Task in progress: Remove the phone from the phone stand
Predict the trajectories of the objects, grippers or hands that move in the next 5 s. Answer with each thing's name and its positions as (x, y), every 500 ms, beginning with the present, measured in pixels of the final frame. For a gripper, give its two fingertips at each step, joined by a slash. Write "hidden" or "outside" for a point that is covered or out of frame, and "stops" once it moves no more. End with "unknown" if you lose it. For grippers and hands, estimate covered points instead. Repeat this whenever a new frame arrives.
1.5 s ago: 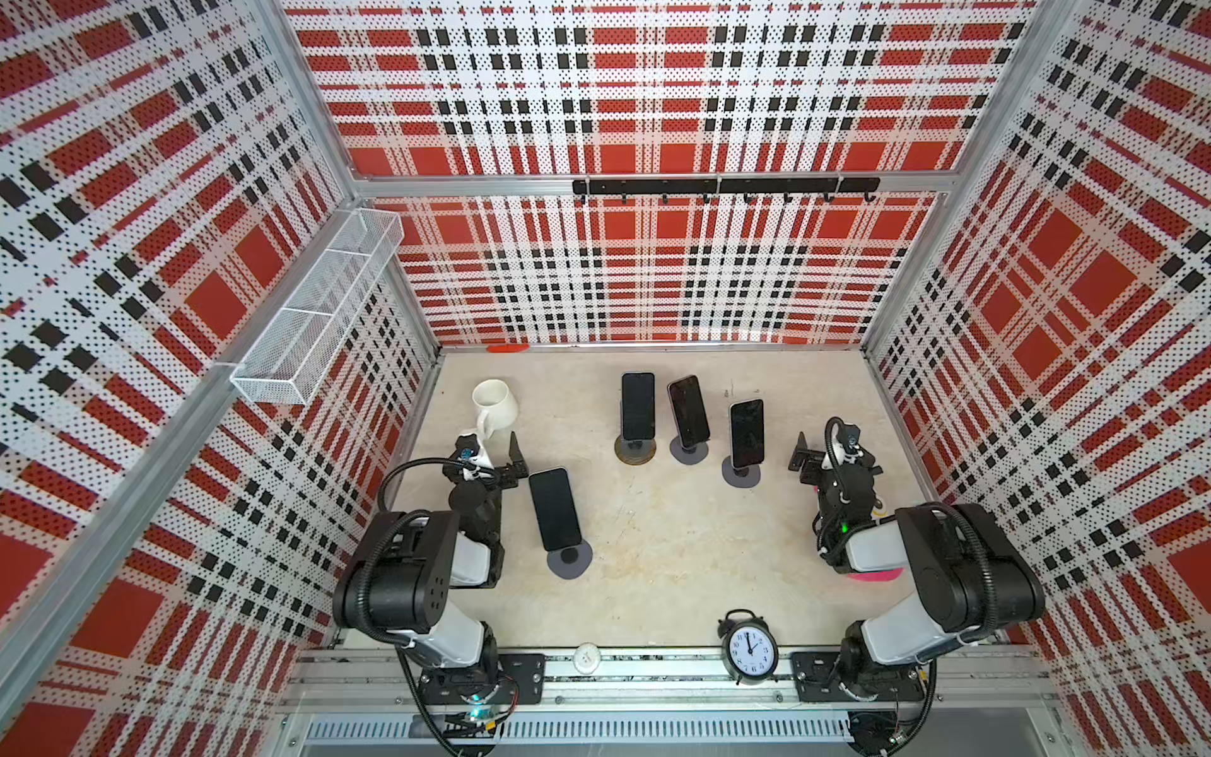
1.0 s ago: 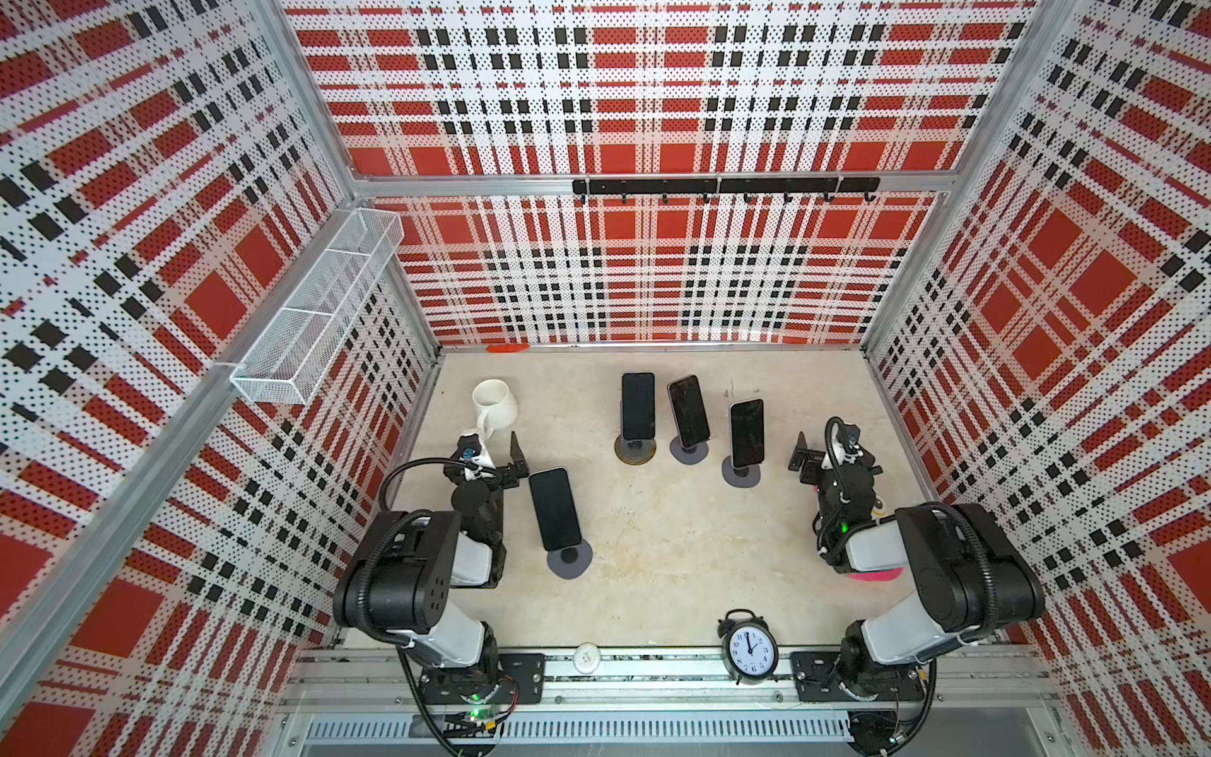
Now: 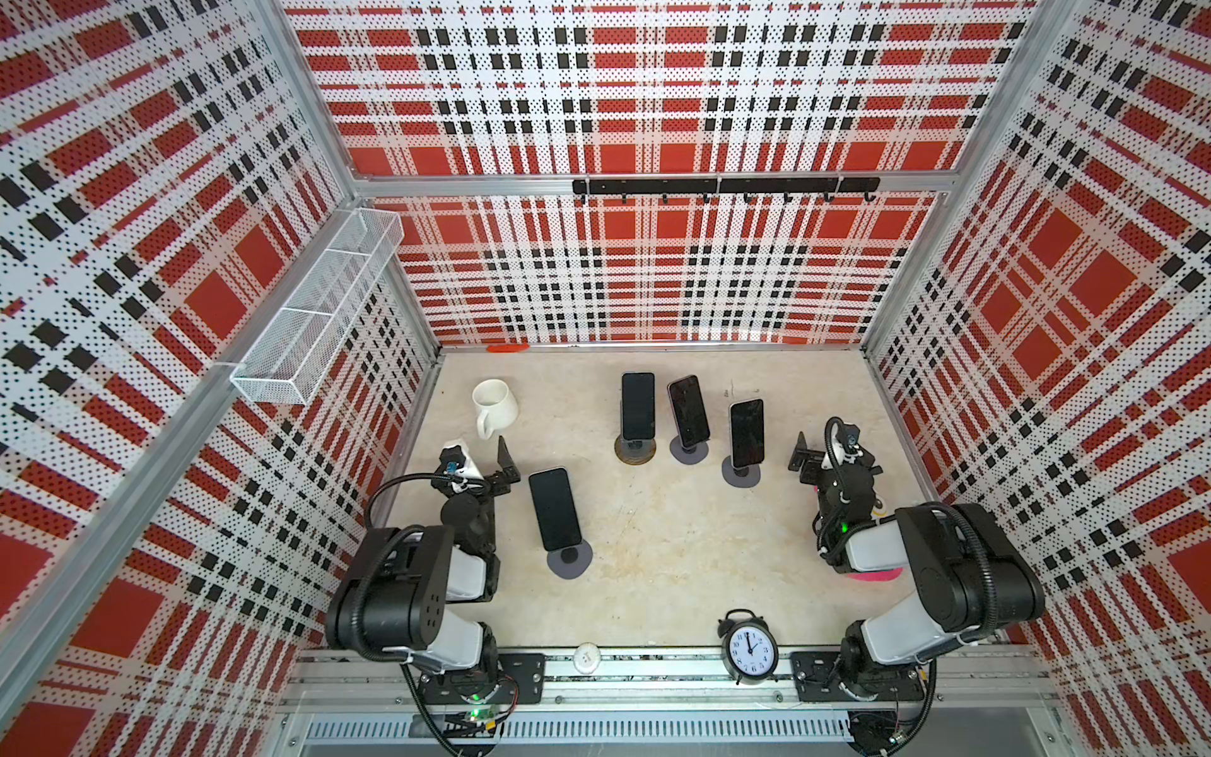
robot's left gripper: (453, 451)/(501, 439) (418, 451)/(464, 426) (451, 462)/(479, 436) (497, 465)/(522, 442) (508, 466)/(544, 444) (464, 434)/(516, 410) (520, 457)/(571, 439) (525, 468)/(576, 451) (525, 477)/(574, 461) (524, 485)/(574, 470) (521, 489)/(569, 473)
robot's right gripper: (802, 434)/(851, 442) (836, 393)/(882, 416) (789, 408)/(828, 417) (669, 453)/(702, 430) (624, 483)/(654, 455) (644, 474)/(681, 447) (652, 469)/(692, 444) (657, 475)/(697, 452) (660, 472)/(701, 450) (677, 455)/(721, 440) (788, 410)/(828, 412)

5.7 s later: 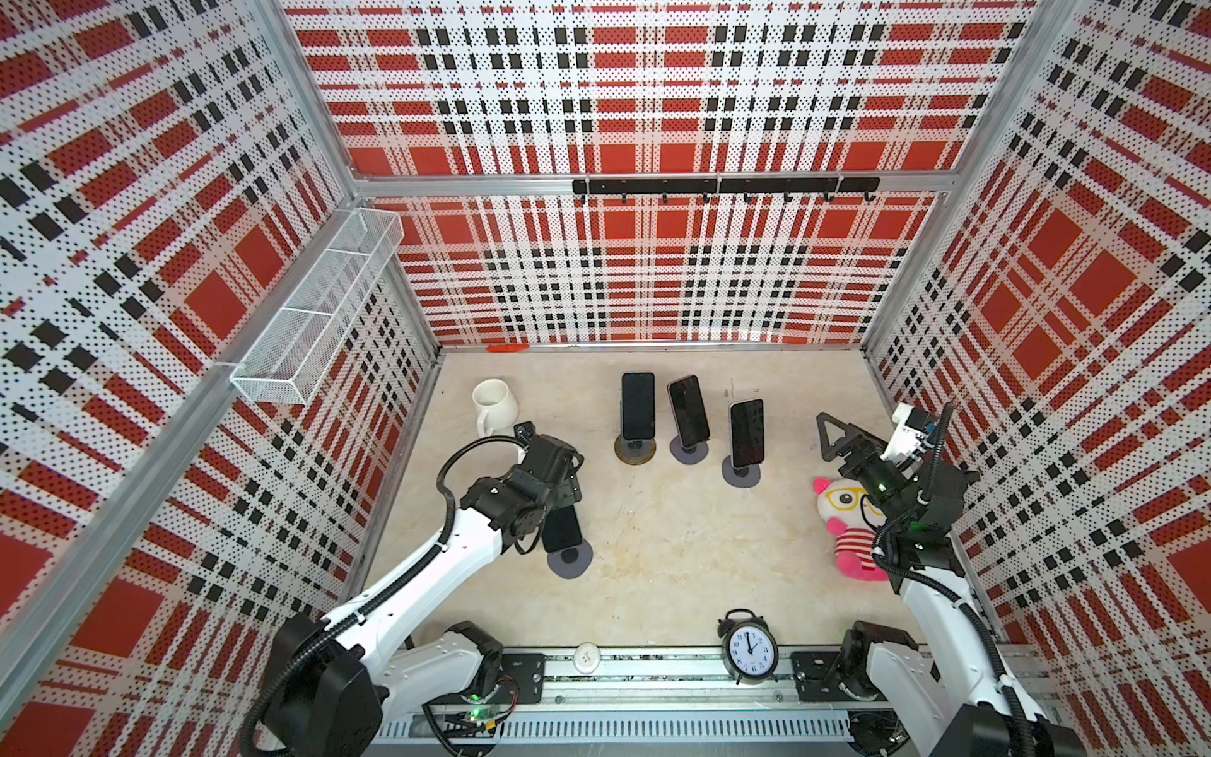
black smartphone: (556, 511) (559, 503) (558, 490) (577, 481) (618, 499) (648, 520) (656, 547) (657, 558) (658, 559) (661, 555) (662, 549)
robot's left gripper: (532, 488)/(570, 477) (533, 484)/(571, 474) (533, 467)/(572, 456) (552, 454)/(592, 446) (601, 469)/(640, 468) (635, 489)/(672, 489) (645, 518)/(681, 522) (647, 530)/(682, 535) (648, 529)/(683, 534) (650, 524)/(685, 528) (651, 517)/(686, 520)
robot's right gripper: (821, 416)/(847, 427) (822, 415)/(848, 427) (823, 416)/(849, 429) (825, 416)/(851, 431) (828, 418)/(855, 434) (833, 417)/(862, 433) (835, 419)/(866, 436) stops

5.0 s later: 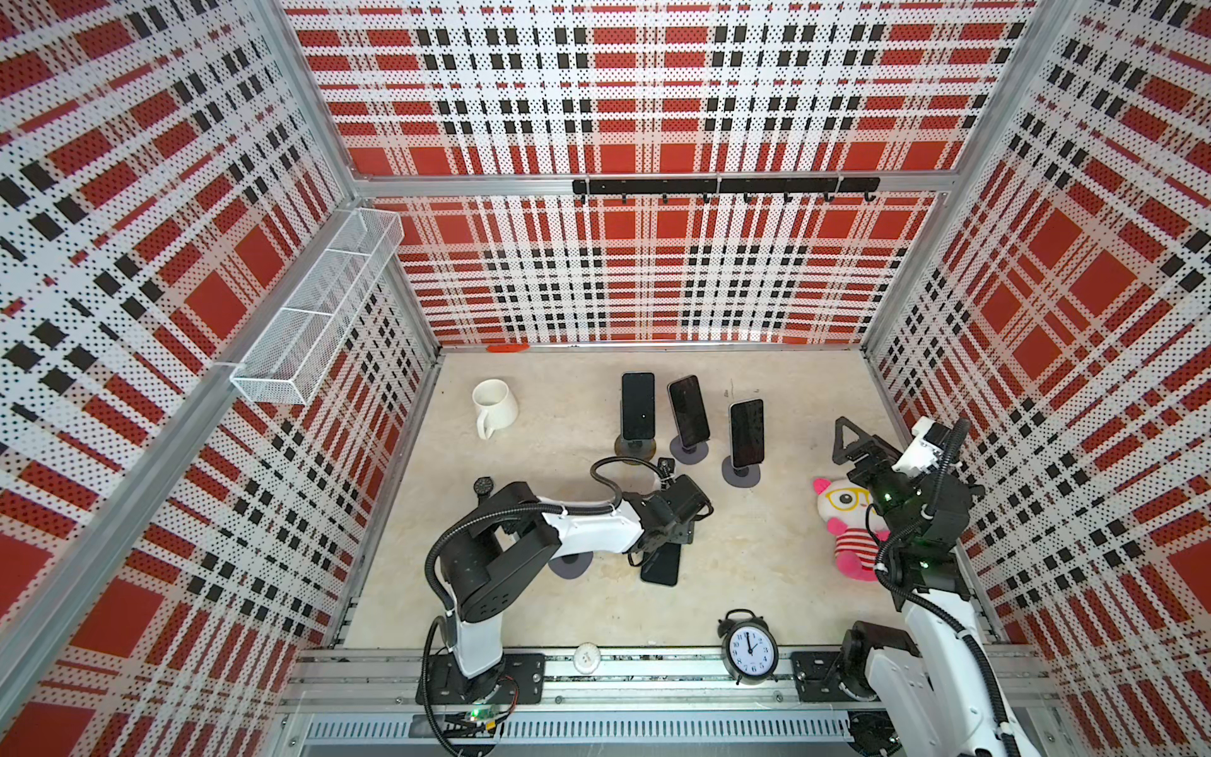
robot's left gripper: (651, 517)/(686, 520) (650, 512)/(687, 516) (649, 510)/(686, 515) (645, 473)/(691, 475) (536, 408)/(580, 389) (490, 432)/(524, 405) (481, 458)/(517, 433) (472, 456)/(510, 433) stops
robot's right gripper: (840, 420)/(871, 438) (840, 420)/(871, 439) (839, 421)/(871, 439) (826, 421)/(857, 437) (792, 421)/(828, 431) (745, 418)/(787, 415) (735, 416)/(779, 411) (722, 425)/(766, 418) (724, 423)/(770, 417) (719, 414)/(762, 409) (718, 418)/(759, 413)

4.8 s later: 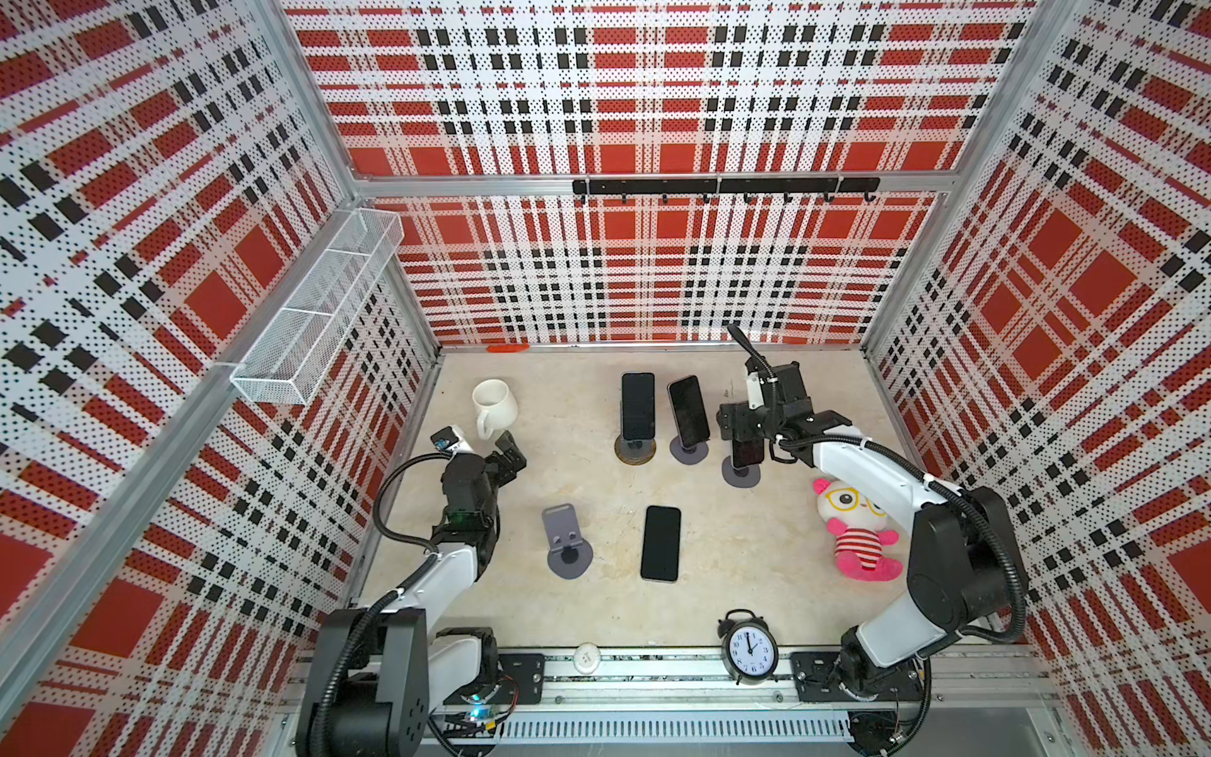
black smartphone: (747, 433) (747, 433) (745, 433) (746, 433) (750, 433) (752, 433) (756, 429) (763, 425) (750, 463) (739, 517) (736, 535)
robot's right gripper: (718, 416)/(760, 412) (718, 419)/(757, 414) (721, 420)/(756, 415) (723, 420)/(757, 416) (731, 422)/(766, 416) (733, 422)/(768, 416) (738, 420)/(774, 414) (745, 411)/(782, 405) (724, 456)/(759, 448) (716, 509)/(750, 500) (711, 523)/(744, 513)

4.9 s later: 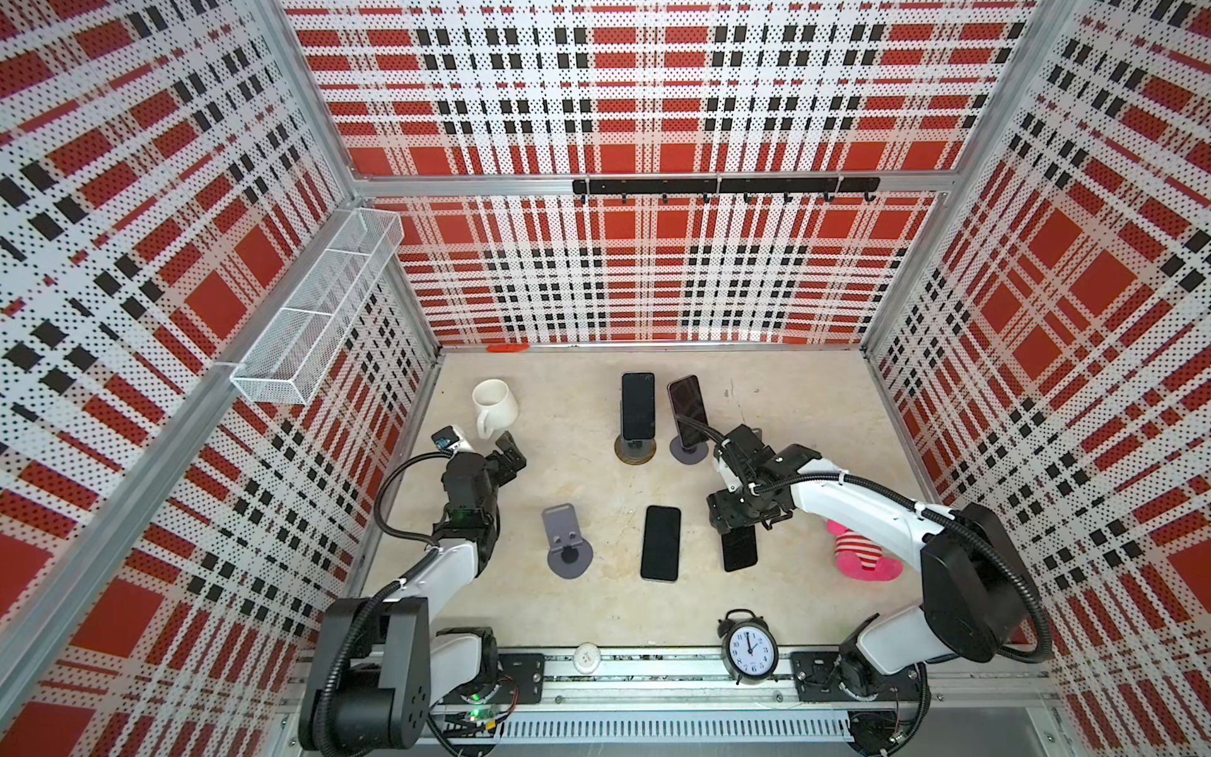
robot's left gripper: (469, 458)/(507, 435) (467, 454)/(506, 431) (466, 455)/(505, 431) (466, 454)/(505, 431) (466, 454)/(505, 431) (477, 436)/(515, 415) (513, 397)/(556, 383) (552, 415)/(599, 405) (565, 451)/(612, 447) (536, 431)/(579, 424) (557, 442)/(595, 437)
robot's right gripper: (712, 522)/(745, 513) (707, 521)/(742, 513) (710, 532)/(746, 527) (707, 528)/(745, 525) (706, 518)/(746, 516) (721, 452)/(773, 450) (722, 417)/(774, 408) (690, 419)/(733, 406) (685, 410)/(724, 399) (676, 394)/(714, 380) (669, 400)/(705, 387)

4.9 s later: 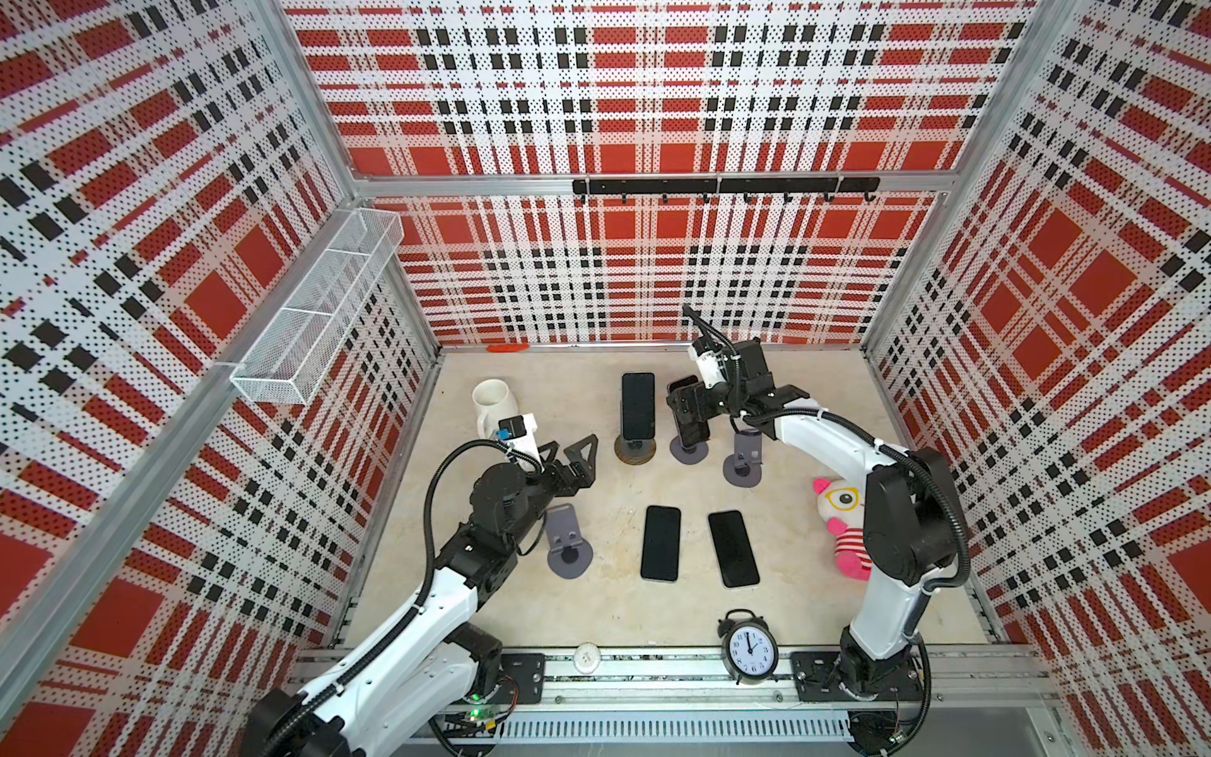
black smartphone: (689, 411) (689, 411) (689, 411) (689, 411) (692, 411) (694, 412) (696, 412) (699, 407) (717, 393) (748, 423) (770, 481)
robot's left gripper: (557, 444)/(595, 438) (557, 440)/(595, 436) (561, 445)/(599, 439) (557, 444)/(595, 437) (547, 448)/(584, 439) (547, 448)/(583, 439) (545, 447)/(582, 438) (545, 447)/(581, 437) (532, 444)/(572, 432) (545, 434)/(585, 422) (551, 434)/(591, 423)
robot's right gripper: (669, 399)/(706, 386) (665, 400)/(701, 387) (663, 399)/(698, 385) (665, 398)/(696, 386) (668, 400)/(697, 389) (669, 400)/(696, 389) (672, 401)/(700, 391) (676, 394)/(705, 384) (692, 374)/(724, 365) (722, 402)/(756, 395) (752, 466)/(788, 465)

